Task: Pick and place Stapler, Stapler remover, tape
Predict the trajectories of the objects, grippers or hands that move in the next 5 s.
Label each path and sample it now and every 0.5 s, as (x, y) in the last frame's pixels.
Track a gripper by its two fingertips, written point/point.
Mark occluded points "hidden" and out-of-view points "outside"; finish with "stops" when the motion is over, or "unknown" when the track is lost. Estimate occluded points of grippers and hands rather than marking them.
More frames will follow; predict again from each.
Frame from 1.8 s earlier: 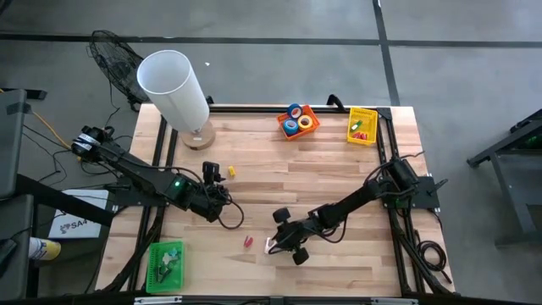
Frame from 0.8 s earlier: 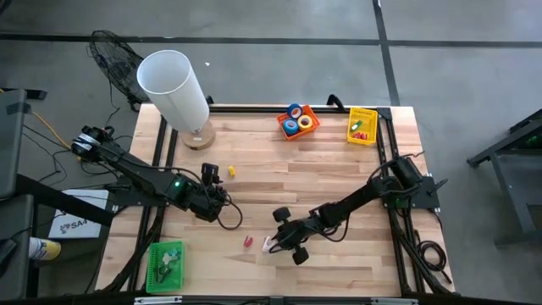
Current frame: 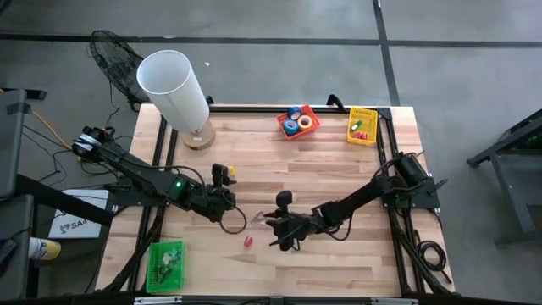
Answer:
small pale pink stapler: (258, 219) (256, 216) (254, 212) (251, 213) (251, 213) (251, 211) (248, 209) (236, 210) hidden hidden hidden
robot's left gripper: (236, 181)/(235, 193) (250, 203)/(244, 211) (251, 210)/(244, 217) (252, 210)/(245, 217) (250, 210)/(247, 213) (250, 210)/(249, 211) (249, 211)/(247, 212) (239, 207)/(238, 208) (216, 232)/(214, 233) (186, 246)/(185, 249) (174, 247)/(173, 250)
robot's right gripper: (264, 219)/(263, 216) (260, 214)/(260, 210) (258, 215)/(259, 211) (254, 217)/(255, 213) (255, 217)/(255, 213) (255, 217)/(255, 213) (257, 217)/(258, 204) (270, 210)/(273, 195) stops

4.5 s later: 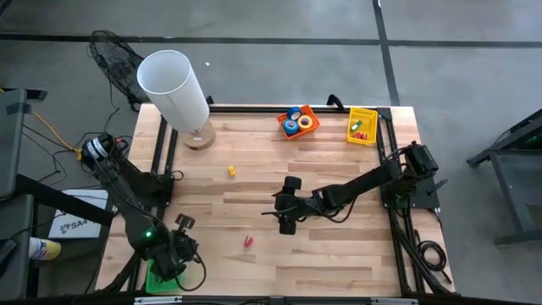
robot's left gripper: (186, 246)/(185, 249) (174, 247)/(173, 250) (179, 244)/(178, 246) (166, 259)/(165, 261) (174, 262)/(171, 265) (174, 255)/(165, 266) (186, 237)/(181, 249) (213, 219)/(210, 231) (232, 207)/(230, 219) (227, 202)/(227, 214) (234, 207)/(236, 219)
robot's right gripper: (270, 212)/(272, 197) (270, 211)/(272, 196) (270, 211)/(272, 196) (270, 211)/(272, 196) (270, 211)/(272, 196) (270, 214)/(272, 199) (271, 218)/(271, 203) (272, 221)/(271, 205) (289, 208)/(289, 194) (300, 202)/(300, 187) (310, 203)/(310, 188)

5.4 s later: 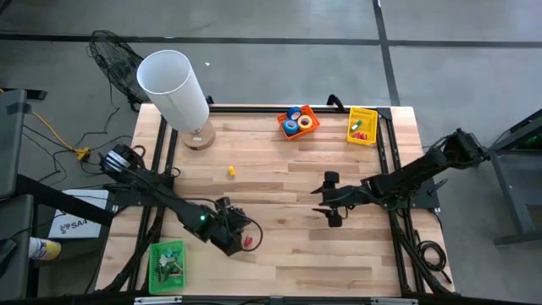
robot's left gripper: (241, 216)/(244, 228) (245, 226)/(249, 237) (250, 232)/(256, 242) (244, 235)/(252, 243) (241, 237)/(249, 245) (241, 240)/(250, 248) (243, 239)/(251, 247) (243, 237)/(252, 244) (245, 238)/(247, 240) (248, 235)/(250, 237) (265, 219)/(266, 221)
robot's right gripper: (312, 208)/(311, 194) (316, 210)/(314, 196) (322, 213)/(319, 199) (326, 214)/(322, 200) (328, 215)/(324, 201) (328, 215)/(324, 202) (328, 215)/(324, 202) (328, 215)/(324, 202) (328, 215)/(324, 202) (328, 218)/(323, 205) (321, 225)/(315, 211)

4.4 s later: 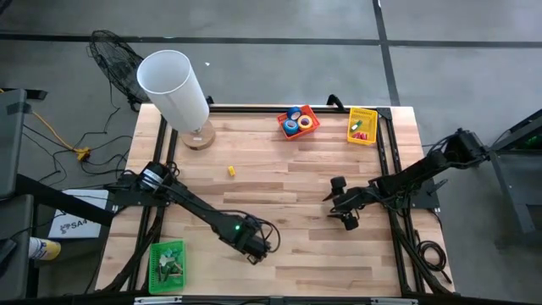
pink-red staple remover: hidden hidden hidden (301, 202) (304, 202) (307, 202) (309, 202) (309, 196) (310, 179) (310, 126) hidden
robot's left gripper: (247, 236)/(249, 238) (263, 221)/(264, 223) (285, 205)/(286, 207) (302, 198)/(303, 201) (306, 197)/(306, 200) (308, 197)/(309, 200) (308, 197)/(309, 200) (307, 194)/(309, 200) (303, 189)/(305, 196) (287, 172)/(288, 178) (273, 159)/(274, 165)
robot's right gripper: (328, 216)/(323, 202) (322, 225)/(316, 211) (317, 222)/(311, 207) (314, 213)/(309, 198) (314, 213)/(309, 199) (313, 209)/(310, 201) (312, 206)/(311, 204) (310, 200)/(309, 197) (309, 183)/(309, 180) (307, 129)/(308, 127) (340, 83)/(342, 82)

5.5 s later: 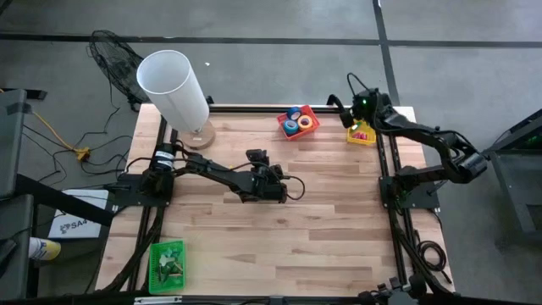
robot's left gripper: (265, 150)/(267, 155) (264, 147)/(266, 152) (257, 146)/(260, 151) (255, 147)/(257, 153) (242, 148)/(245, 154) (225, 156)/(230, 162) (223, 163)/(233, 170) (229, 164)/(243, 170) (226, 167)/(241, 171) (225, 172)/(239, 173) (224, 172)/(239, 173)
robot's right gripper: (356, 104)/(358, 103) (356, 114)/(358, 113) (353, 117)/(357, 116) (352, 116)/(358, 114) (333, 117)/(338, 114) (314, 141)/(317, 136) (312, 149)/(315, 142) (310, 153)/(313, 147) stops

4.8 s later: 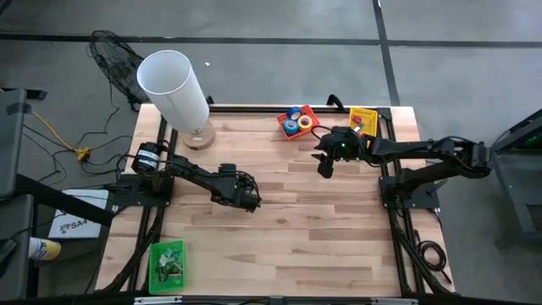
yellow staple remover: hidden hidden hidden hidden hidden (301, 174) (302, 175) (307, 177) (311, 179) (312, 174) (316, 163)
robot's left gripper: (224, 171)/(239, 173) (226, 172)/(240, 173) (232, 174)/(240, 175) (241, 175)/(244, 176) (259, 167)/(261, 170) (290, 168)/(291, 171) (299, 172)/(300, 176) (303, 175)/(304, 179) (307, 176)/(308, 180) stops
robot's right gripper: (312, 155)/(314, 149) (312, 155)/(314, 149) (312, 156)/(315, 150) (313, 161)/(314, 155) (311, 181)/(310, 174) (312, 188)/(311, 180) (310, 183)/(309, 170) (310, 186)/(308, 173) (309, 184)/(309, 175) stops

